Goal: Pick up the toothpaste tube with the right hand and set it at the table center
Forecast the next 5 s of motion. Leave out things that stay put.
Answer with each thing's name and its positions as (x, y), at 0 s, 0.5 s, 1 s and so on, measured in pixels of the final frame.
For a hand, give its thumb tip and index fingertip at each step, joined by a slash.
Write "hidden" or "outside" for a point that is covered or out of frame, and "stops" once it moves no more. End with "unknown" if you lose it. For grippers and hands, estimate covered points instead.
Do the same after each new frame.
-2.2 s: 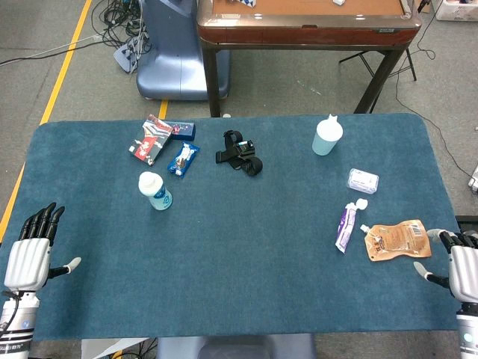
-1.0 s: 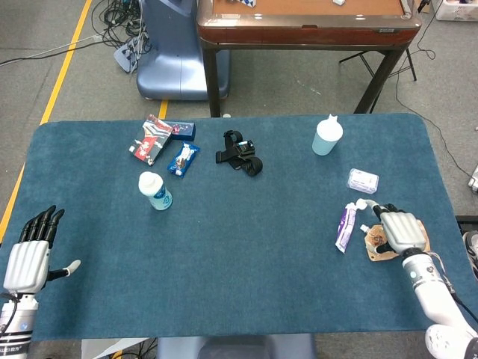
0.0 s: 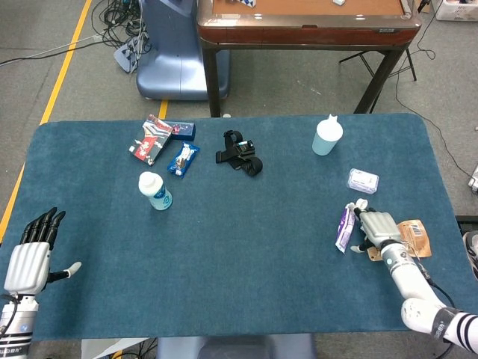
purple and white toothpaste tube: (347, 225) (320, 227) (305, 229) (304, 229) (304, 230) (304, 230) (304, 229) (303, 228) (300, 227) (294, 226) (269, 232)
left robot hand: (80, 263)/(64, 212) (74, 264)/(56, 212) (71, 264)/(54, 212) (71, 265)/(53, 213) (69, 266)/(50, 214) (70, 266)/(52, 214) (71, 266)/(52, 214) (72, 267)/(53, 214) (76, 264)/(60, 211) (86, 258)/(77, 206) (119, 246)/(130, 203)
right robot hand: (352, 248)/(350, 205) (324, 249)/(315, 207) (315, 250)/(302, 207) (310, 251)/(295, 209) (300, 254)/(283, 212) (308, 242)/(294, 208) (306, 237)/(296, 214) (305, 235)/(295, 215) (304, 233)/(295, 214) (299, 231)/(291, 214) (274, 236)/(266, 219)

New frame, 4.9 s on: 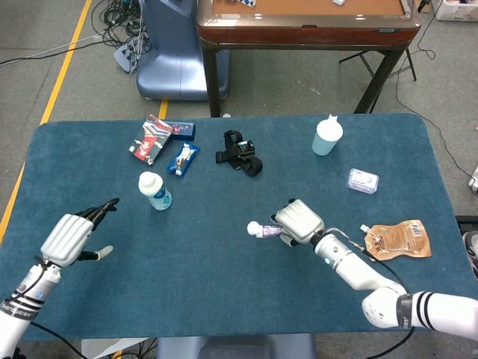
purple and white toothpaste tube: (276, 231) (246, 235) (231, 237) (227, 236) (226, 234) (229, 235) (226, 242) (206, 253) (181, 256) (168, 253) (165, 252)
left robot hand: (111, 248)/(118, 200) (147, 247)/(169, 217) (171, 254)/(197, 229) (179, 257)/(204, 232) (176, 258)/(200, 234) (168, 252)/(188, 224) (147, 234)/(161, 199) (134, 219)/(145, 183) (143, 221)/(153, 179) (152, 222)/(162, 181) (158, 224)/(168, 183)
right robot hand: (281, 236)/(273, 218) (253, 239)/(243, 222) (237, 240)/(227, 224) (232, 239)/(222, 223) (231, 237)/(222, 221) (233, 238)/(224, 221) (230, 246)/(225, 229) (210, 258)/(208, 240) (185, 262)/(184, 243) (170, 259)/(170, 241) (164, 257)/(165, 239)

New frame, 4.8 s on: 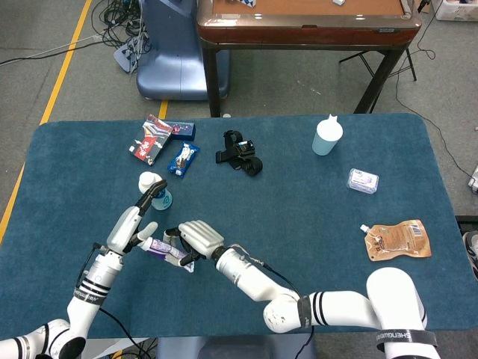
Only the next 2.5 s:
purple and white toothpaste tube: (165, 252) (165, 252) (173, 250) (206, 246) (236, 245) (237, 245)
left robot hand: (156, 224)/(166, 182) (161, 225)/(171, 184) (156, 224)/(166, 183) (148, 227)/(155, 186) (140, 233)/(143, 191) (132, 236)/(122, 190)
right robot hand: (166, 257)/(166, 239) (162, 257)/(163, 238) (172, 256)/(172, 237) (208, 251)/(201, 234) (240, 245)/(223, 218) (267, 230)/(247, 188)

